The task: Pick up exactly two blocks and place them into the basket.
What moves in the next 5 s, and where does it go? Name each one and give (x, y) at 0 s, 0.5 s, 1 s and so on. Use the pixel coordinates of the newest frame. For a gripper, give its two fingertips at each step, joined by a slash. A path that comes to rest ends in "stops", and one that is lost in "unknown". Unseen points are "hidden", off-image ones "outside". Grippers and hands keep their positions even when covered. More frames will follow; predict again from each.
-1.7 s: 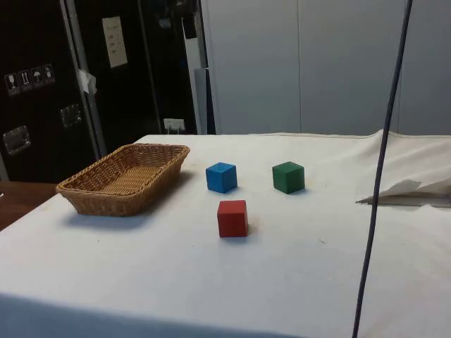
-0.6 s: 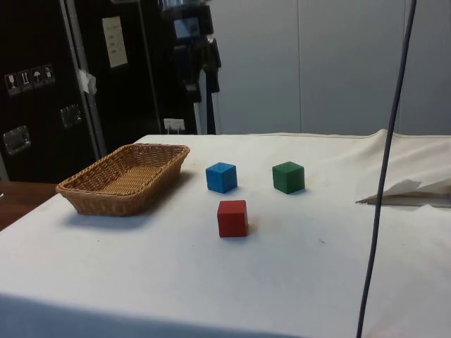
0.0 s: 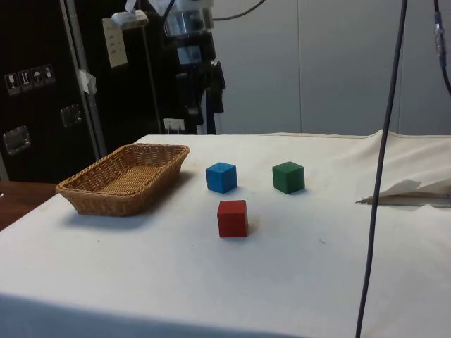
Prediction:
robot gripper: (198, 123)/(218, 111) (202, 140)/(222, 126) (205, 157)/(226, 140) (209, 171)/(229, 153) (213, 182)/(232, 163) (207, 184)/(227, 165) (203, 187)/(223, 166) stops

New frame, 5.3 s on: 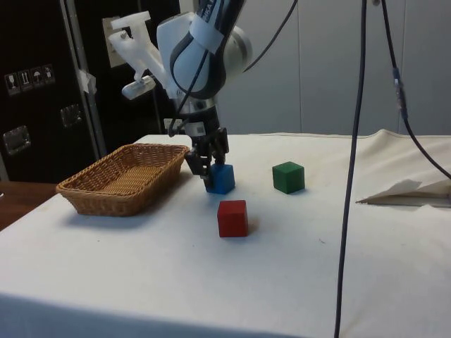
blue cube: (220, 179) (220, 179) (219, 178) (207, 158) (180, 146) (157, 150) (136, 158) (114, 165) (106, 175) (102, 181) (102, 181)
robot gripper: (209, 186)/(221, 170) (209, 186)/(221, 170) (209, 185)/(221, 169) (197, 166)/(209, 149) (169, 153)/(183, 136) (146, 157)/(161, 140) (125, 166)/(140, 147) (103, 174)/(119, 155) (92, 178)/(116, 158) (84, 173)/(114, 153) (76, 155)/(109, 140)

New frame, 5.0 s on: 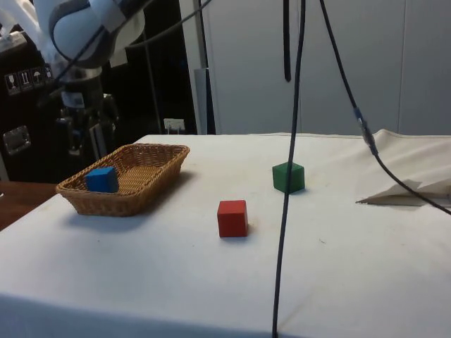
robot gripper: (76, 155)/(109, 140) (73, 141)/(108, 127) (73, 131)/(110, 120) (73, 127)/(114, 114) (101, 139)/(134, 124) (134, 154)/(161, 134) (158, 164)/(183, 143) (183, 174)/(205, 152) (204, 186)/(225, 163) (214, 213)/(232, 188) (223, 223)/(238, 197)

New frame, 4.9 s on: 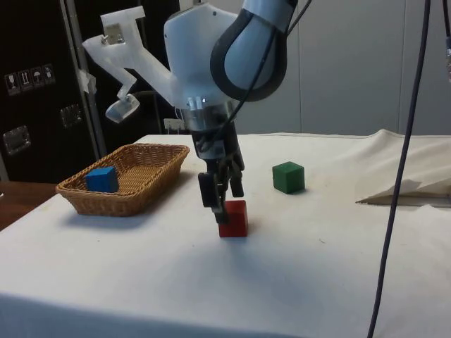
red cube: (233, 218) (233, 218) (224, 207) (202, 179) (181, 159) (162, 148) (151, 150) (146, 159) (140, 167) (137, 173) (137, 173)
robot gripper: (222, 223)/(238, 196) (225, 223)/(236, 201) (217, 212)/(227, 192) (194, 183)/(206, 165) (173, 163)/(185, 146) (154, 151)/(166, 135) (142, 153)/(155, 137) (136, 159)/(151, 142) (129, 164)/(147, 147) (124, 165)/(144, 148) (120, 158)/(142, 142)

